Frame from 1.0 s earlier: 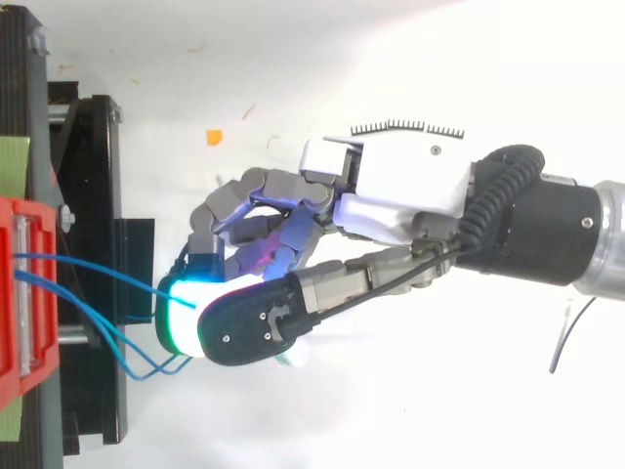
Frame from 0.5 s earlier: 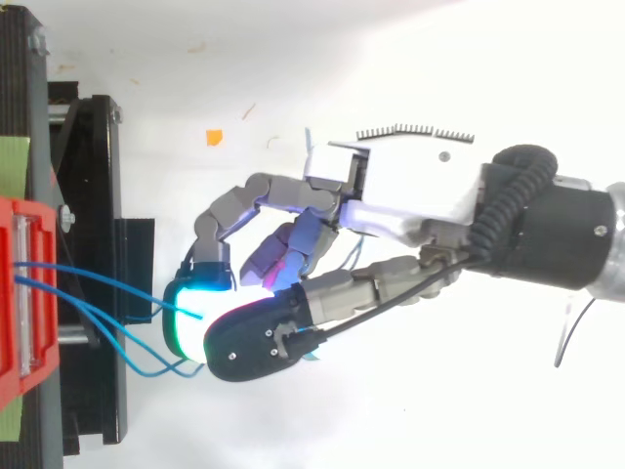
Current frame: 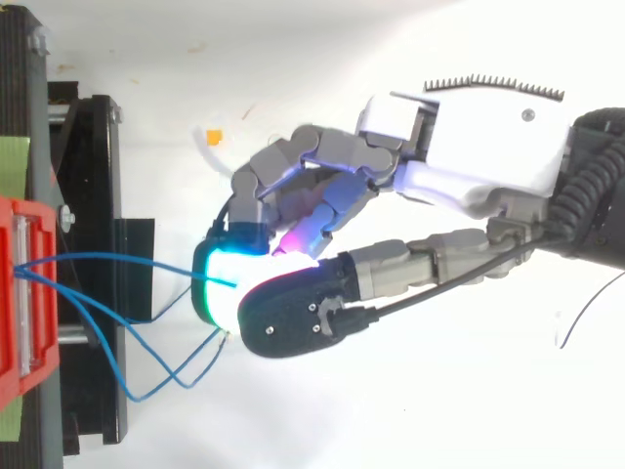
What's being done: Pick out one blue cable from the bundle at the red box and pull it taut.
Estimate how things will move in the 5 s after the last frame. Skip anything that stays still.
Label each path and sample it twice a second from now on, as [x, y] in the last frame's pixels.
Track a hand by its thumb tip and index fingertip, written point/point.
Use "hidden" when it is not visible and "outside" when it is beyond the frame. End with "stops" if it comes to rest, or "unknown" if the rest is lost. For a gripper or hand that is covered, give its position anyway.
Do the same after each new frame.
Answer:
robot hand: [242, 321]/[227, 321] [234, 328]/[217, 322] [225, 334]/[207, 323] [219, 339]/[199, 323] stops

